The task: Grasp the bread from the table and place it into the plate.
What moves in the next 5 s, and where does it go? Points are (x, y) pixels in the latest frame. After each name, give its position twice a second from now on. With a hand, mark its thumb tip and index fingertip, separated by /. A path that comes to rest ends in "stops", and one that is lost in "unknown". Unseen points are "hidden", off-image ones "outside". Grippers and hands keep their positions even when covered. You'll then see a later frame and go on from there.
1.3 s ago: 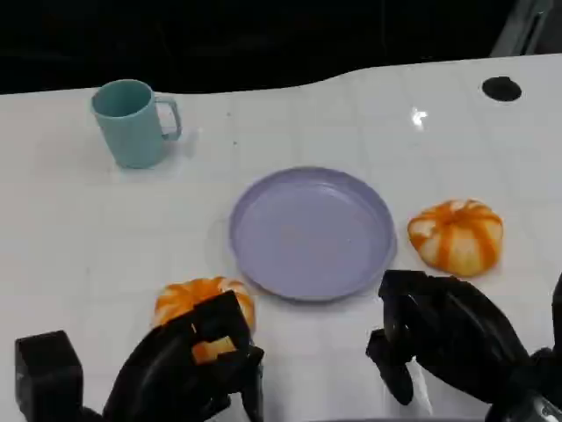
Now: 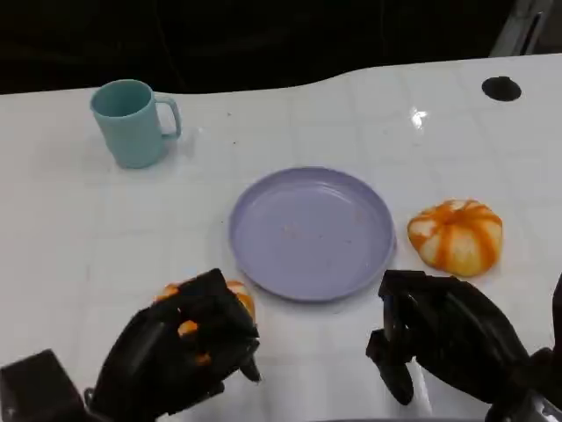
orange-striped bread bun: (205, 320) (205, 320) (205, 320) (205, 320) (204, 317) (194, 298) (209, 271) (244, 243) (279, 216) (295, 219) (295, 233)
left black robot hand: (254, 345)/(254, 333) (236, 359)/(255, 281) (213, 372)/(238, 267) (202, 372)/(225, 279) (202, 358)/(214, 289) (194, 336)/(199, 276) (207, 311)/(211, 249) (239, 284)/(245, 222) (272, 257)/(279, 194) (283, 257)/(301, 200) (286, 263)/(312, 196)

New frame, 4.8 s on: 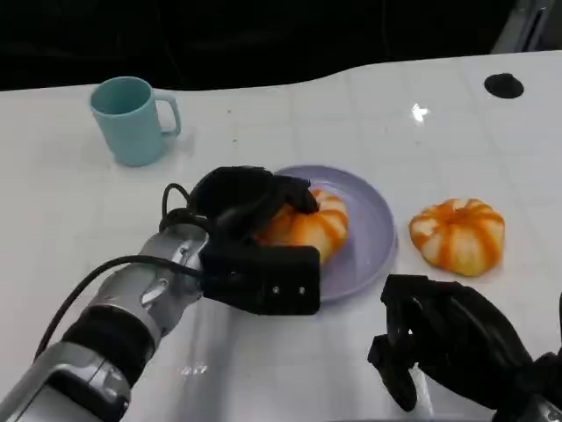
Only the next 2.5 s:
orange-striped bread bun: (301, 226) (286, 243) stops
left black robot hand: (286, 261)/(313, 207) (284, 266)/(310, 178) (288, 272)/(305, 193) (277, 284)/(292, 241) (260, 343)/(257, 338) (255, 343)/(247, 344)

